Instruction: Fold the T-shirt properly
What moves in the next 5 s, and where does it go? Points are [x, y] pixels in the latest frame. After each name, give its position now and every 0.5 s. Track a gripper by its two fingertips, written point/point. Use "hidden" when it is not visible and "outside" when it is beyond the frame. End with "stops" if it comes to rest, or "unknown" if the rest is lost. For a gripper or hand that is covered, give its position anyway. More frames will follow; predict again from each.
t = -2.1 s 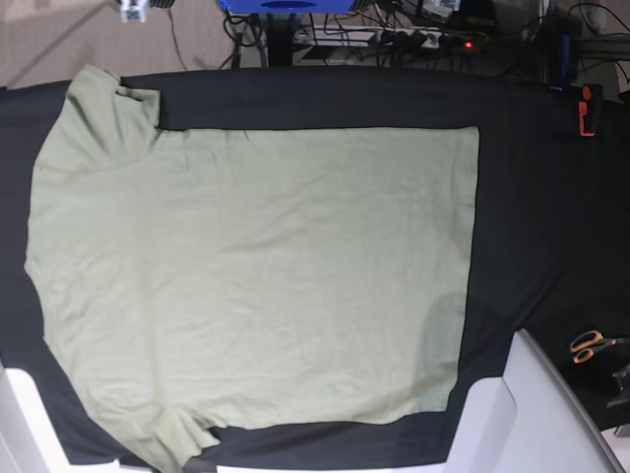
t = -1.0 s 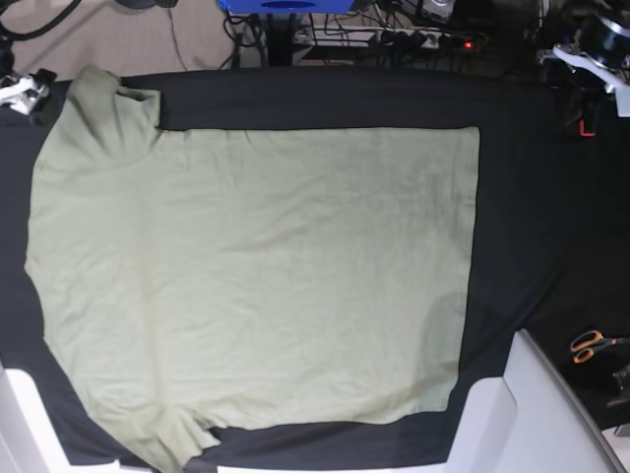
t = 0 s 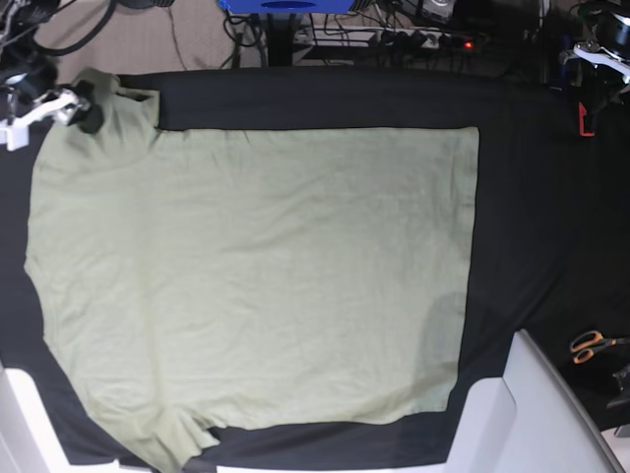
light green T-shirt: [239, 270] [239, 270] [239, 270] [239, 270] [239, 270] [239, 270] [239, 270] [240, 276] [243, 288] [245, 299] [245, 313]
robot's left gripper: [592, 108]/[591, 108] [591, 109]/[583, 111] [531, 116]/[517, 122] [505, 124]/[491, 130] [500, 127]/[474, 142] [464, 143]/[443, 155] [445, 147]/[444, 148] [460, 150]/[460, 150] [436, 180]/[436, 180] [410, 218]/[409, 219] [410, 241]/[409, 242]
robot's right gripper: [93, 132]/[70, 119] [96, 116]/[95, 116] [96, 116]/[95, 116] [97, 116]/[96, 116] [97, 116]/[96, 116] [97, 116]/[96, 116] [96, 116]/[95, 116] [85, 143]/[84, 142] [64, 181]/[63, 181] [68, 228]/[67, 228] [64, 262]/[63, 262]

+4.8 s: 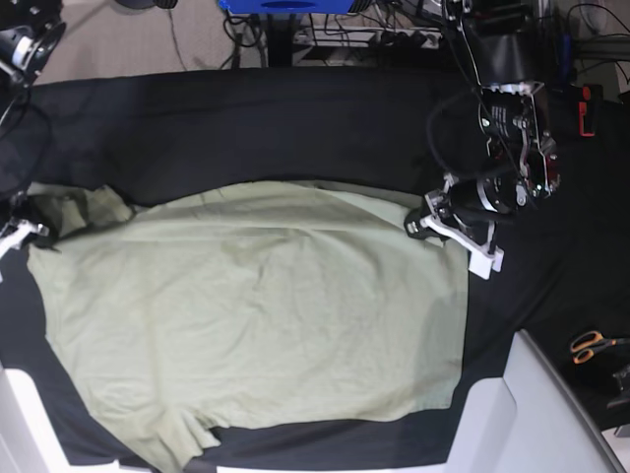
light green T-shirt: [245, 310] [245, 316] [245, 321] [246, 325] [247, 328] stops
robot's left gripper: [411, 233]/[410, 233] [414, 255]/[413, 255] [415, 260]/[414, 260] [424, 285]/[423, 285] [427, 307]/[426, 307] [414, 309]/[414, 309] [434, 321]/[433, 322] [437, 321]/[436, 322] [483, 332]/[439, 345] [501, 265]/[470, 271] [498, 236]/[470, 240]
robot's right gripper: [50, 248]/[49, 248] [81, 271]/[80, 271] [84, 300]/[83, 300] [84, 311]/[83, 311] [92, 329]/[92, 329] [88, 337]/[87, 336] [88, 334]/[88, 334] [87, 346]/[86, 346] [75, 364]/[52, 345] [24, 260]/[17, 228] [34, 269]/[37, 237]

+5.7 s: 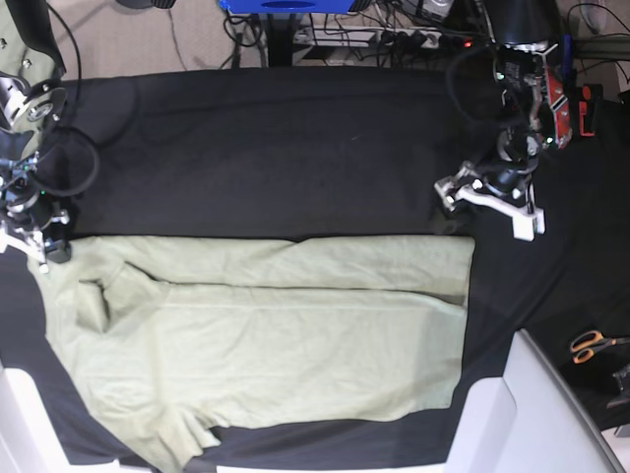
light green T-shirt: [247, 332] [247, 332] [247, 332] [248, 326] [252, 291] [262, 236] [269, 210] [271, 201] stops
robot's left gripper: [480, 213]/[440, 232] [476, 232]/[444, 258] [458, 249]/[428, 278] [440, 249]/[440, 249] [449, 203]/[449, 203] [479, 149]/[478, 149] [491, 120]/[490, 120] [491, 111]/[490, 112] [592, 107]/[558, 126] outside/[604, 197] [623, 179]/[592, 191]
robot's right gripper: [59, 259]/[59, 258] [62, 256]/[62, 256] [62, 255]/[61, 254] [60, 252]/[60, 251] [42, 220]/[42, 219] [48, 162]/[47, 161] [60, 122]/[60, 121] [63, 122]/[56, 110] [15, 157]/[1, 128] [36, 298]/[6, 284] [86, 291]/[55, 280]

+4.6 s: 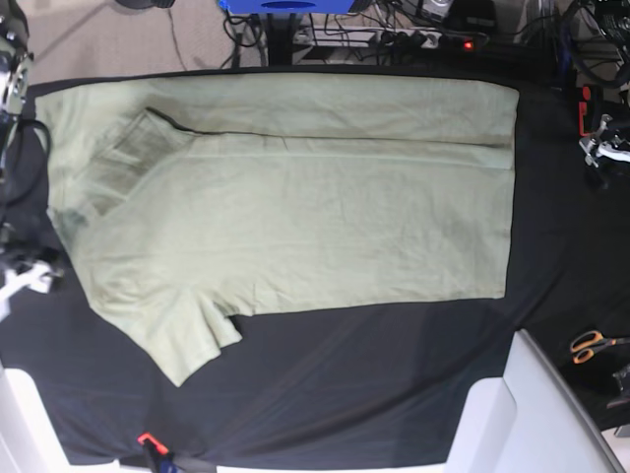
robot's left gripper: outside/[596, 189] [622, 179]/[591, 190] [619, 178]/[588, 189] [616, 174]/[585, 186] [602, 178]/[570, 188] [603, 177]/[571, 187] [603, 177]/[571, 186] [603, 177]/[571, 187] [603, 178]/[571, 188] [563, 220]/[517, 232] [527, 255]/[485, 274]
robot's right gripper: [53, 292]/[22, 280] [97, 291]/[66, 280] [89, 287]/[86, 286] [91, 291]/[90, 291] [102, 244]/[100, 244] [105, 275]/[70, 267] [120, 261]/[89, 252] [125, 270]/[99, 265] [112, 256]/[111, 255] [109, 273]/[109, 273] [108, 273]/[107, 273]

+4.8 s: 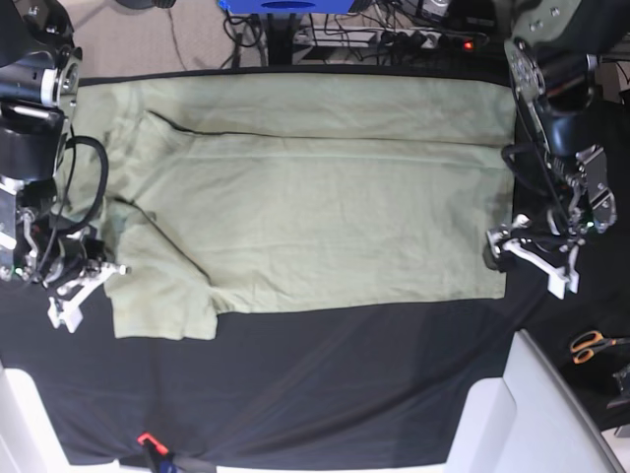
robot's left gripper: [535, 251]/[490, 265] [516, 249]/[486, 263] [495, 246]/[490, 248] [506, 214]/[505, 214] [532, 204]/[496, 209] [543, 232]/[502, 249] [523, 244]/[489, 259] [504, 247]/[503, 248] [521, 281]/[519, 282] [528, 314]/[526, 314] [525, 305]/[524, 305]
robot's right gripper: [109, 273]/[109, 273] [108, 274]/[107, 274] [108, 274]/[107, 274] [108, 274]/[108, 274] [109, 274]/[109, 274] [109, 274]/[109, 274] [109, 274]/[108, 274] [109, 274]/[108, 274] [102, 307]/[101, 307] [116, 340]/[116, 340] [101, 314]/[100, 314]

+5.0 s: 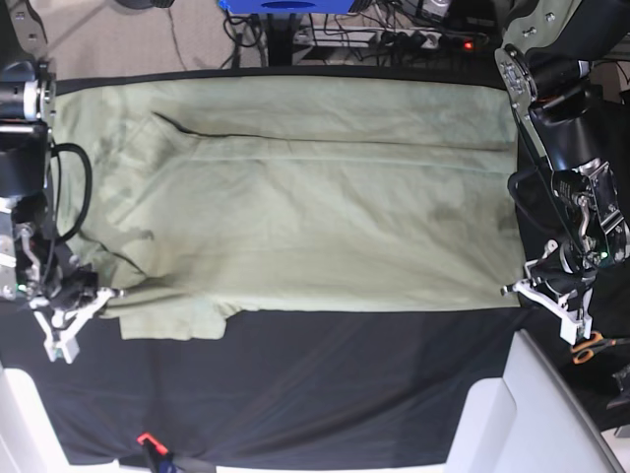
light green T-shirt: [279, 198] [279, 197] [279, 195] [273, 182] [271, 167] [272, 162] [272, 158] [274, 152] [276, 148] stops
robot's left gripper: [525, 305]/[524, 305] [532, 301]/[530, 302] [537, 301]/[535, 301] [531, 247]/[530, 247] [530, 224]/[529, 224] [539, 216]/[537, 216] [539, 200]/[537, 199] [536, 177]/[535, 176] [541, 169]/[539, 168] [535, 159]/[533, 159] [536, 161]/[535, 160]
robot's right gripper: [101, 314]/[100, 314] [100, 311]/[100, 311] [118, 324]/[117, 324] [115, 271]/[114, 271] [95, 251]/[94, 251] [92, 235]/[92, 235] [79, 211]/[78, 211] [70, 182]/[70, 182] [76, 161]/[75, 161] [87, 153]/[86, 154] [82, 151]/[81, 151]

